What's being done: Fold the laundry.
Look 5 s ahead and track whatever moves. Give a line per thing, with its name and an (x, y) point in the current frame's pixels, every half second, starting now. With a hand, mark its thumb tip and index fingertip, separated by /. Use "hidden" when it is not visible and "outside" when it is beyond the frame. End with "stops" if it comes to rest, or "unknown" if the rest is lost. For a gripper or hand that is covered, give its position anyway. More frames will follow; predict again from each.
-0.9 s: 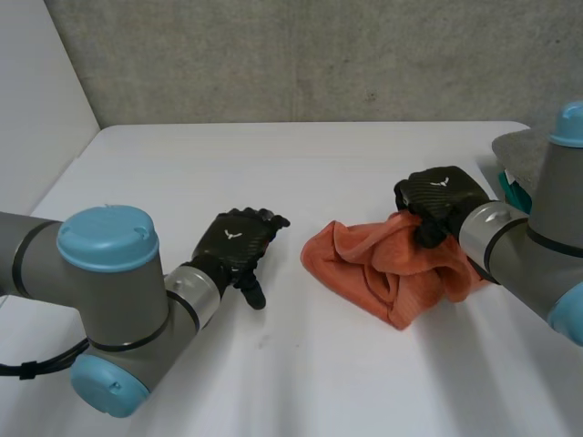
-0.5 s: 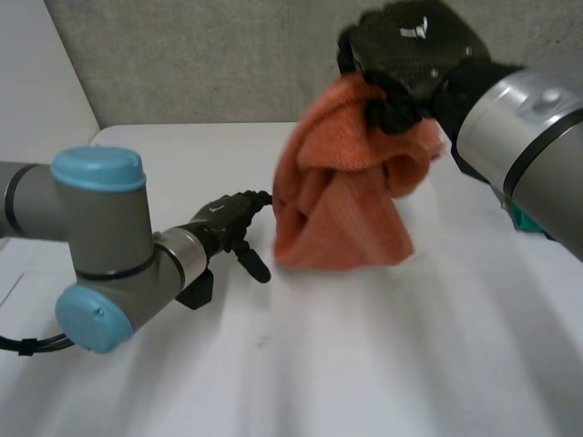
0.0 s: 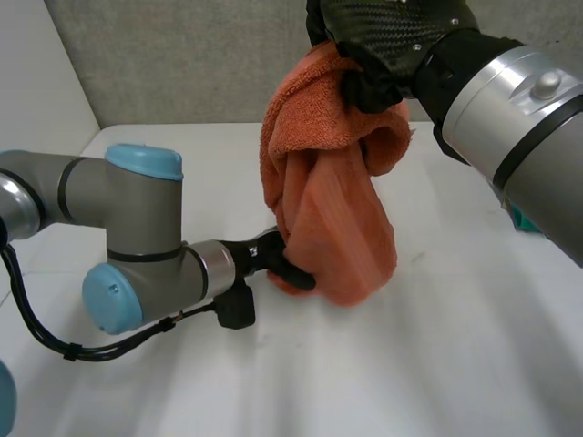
orange towel: (332, 173) (324, 248) (306, 272) (310, 251) (338, 217) (327, 135) (299, 156) (294, 202) (300, 204) (306, 206) (310, 226)
left robot hand: (310, 284)/(305, 232) (236, 226)/(248, 191) (191, 273)/(211, 211) (180, 314)/(203, 240) (206, 328)/(226, 271) outside outside (170, 263)/(182, 238) (156, 261)/(169, 237) (143, 259)/(157, 237) (137, 290)/(159, 271)
right robot hand: (350, 93)/(318, 47) (386, 252)/(369, 221) (396, 269)/(375, 228) (394, 173)/(377, 135) (422, 49)/(410, 26) outside outside (451, 222)/(436, 194) (470, 236)/(454, 211) (489, 249)/(472, 228) (492, 299)/(465, 283)

